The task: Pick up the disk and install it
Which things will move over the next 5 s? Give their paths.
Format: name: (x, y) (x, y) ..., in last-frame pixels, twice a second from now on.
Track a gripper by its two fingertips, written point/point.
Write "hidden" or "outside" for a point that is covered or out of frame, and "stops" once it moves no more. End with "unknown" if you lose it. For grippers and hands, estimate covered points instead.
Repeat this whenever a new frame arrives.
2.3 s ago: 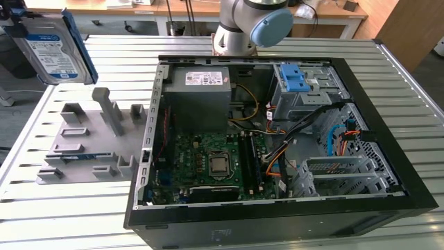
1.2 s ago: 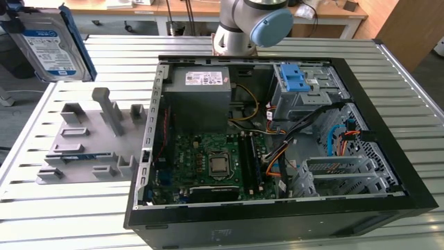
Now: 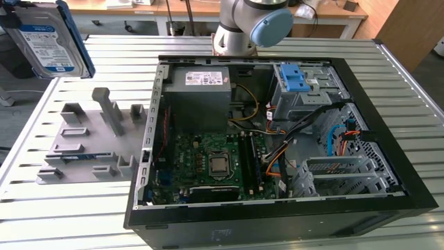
hard disk in blue caddy: (50, 41) (49, 39) (48, 37) (47, 35) (46, 33) (44, 31) (43, 29) (41, 26) (38, 22) (35, 18) (33, 15)
gripper: (23, 19)/(15, 27) (21, 17)/(14, 25) (20, 15)/(12, 23) (19, 13)/(11, 21) (17, 10)/(9, 18) (16, 8)/(7, 16) (14, 5)/(5, 13) (12, 2)/(3, 9) outside outside outside

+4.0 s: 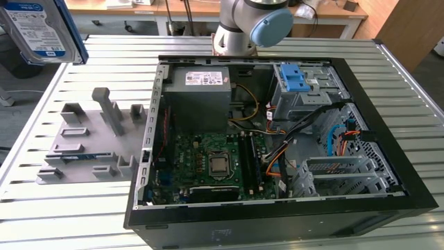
hard disk in blue caddy: (38, 22) (35, 18) (33, 15) (30, 11) (27, 7) (24, 9) (21, 12) (23, 12) (26, 13) (31, 15) (32, 18)

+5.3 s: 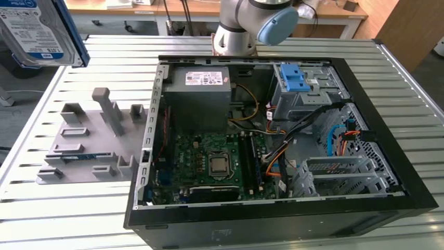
hard disk in blue caddy: (33, 19) (35, 22) (38, 24) (45, 25) (51, 26) (56, 27) (63, 28) (69, 30) (76, 32) (82, 34) (87, 35)
gripper: outside outside outside outside outside/(9, 7) outside/(15, 8) (21, 3)/(11, 13) (27, 5)/(17, 15) (38, 6)/(29, 16) (49, 6)/(40, 16) (60, 7)/(53, 17)

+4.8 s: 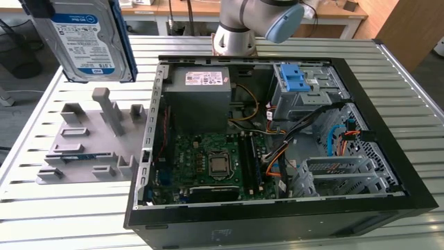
hard disk in blue caddy: (86, 35) (88, 36) (89, 38) (90, 40) (92, 41) (97, 42) (106, 43) (117, 43) (127, 43) (134, 43) (141, 44)
gripper: (56, 7)/(48, 17) (62, 7)/(54, 17) (63, 7)/(55, 17) (61, 10)/(54, 21) (61, 14)/(53, 24) (67, 15)/(60, 25) (79, 15)/(72, 26) (90, 16)/(84, 26) (100, 16)/(94, 27) (107, 16)/(102, 27) (115, 17)/(110, 27)

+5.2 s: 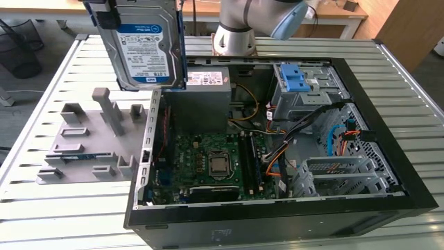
hard disk in blue caddy: (144, 44) (156, 44) (169, 44) (183, 44) (197, 45) (204, 45) (212, 45) (221, 46) (230, 46) (236, 46) (240, 46)
gripper: (119, 17)/(115, 27) (132, 17)/(129, 28) (147, 18)/(144, 28) (161, 18)/(159, 29) (174, 19)/(173, 29) (182, 19)/(181, 29) (188, 19)/(187, 30) (198, 20)/(198, 30) (208, 20)/(208, 31) (216, 21)/(216, 31) (218, 21)/(218, 31)

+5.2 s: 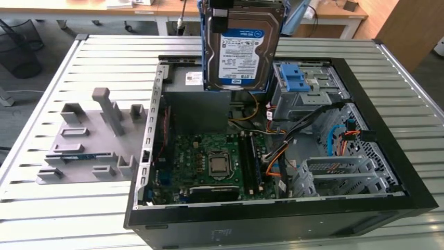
hard disk in blue caddy: (241, 47) (242, 47) (243, 47) (243, 48) (244, 50) (246, 53) (247, 56) (252, 58) (254, 61) (256, 67) (257, 72)
gripper: (220, 21)/(220, 31) (221, 21)/(222, 31) (221, 21)/(222, 32) (222, 21)/(222, 32) (222, 24)/(222, 35) (222, 28)/(223, 38) (224, 30)/(224, 41) (229, 31)/(230, 42) (231, 34)/(232, 46) (232, 40)/(233, 52) (233, 45)/(234, 58)

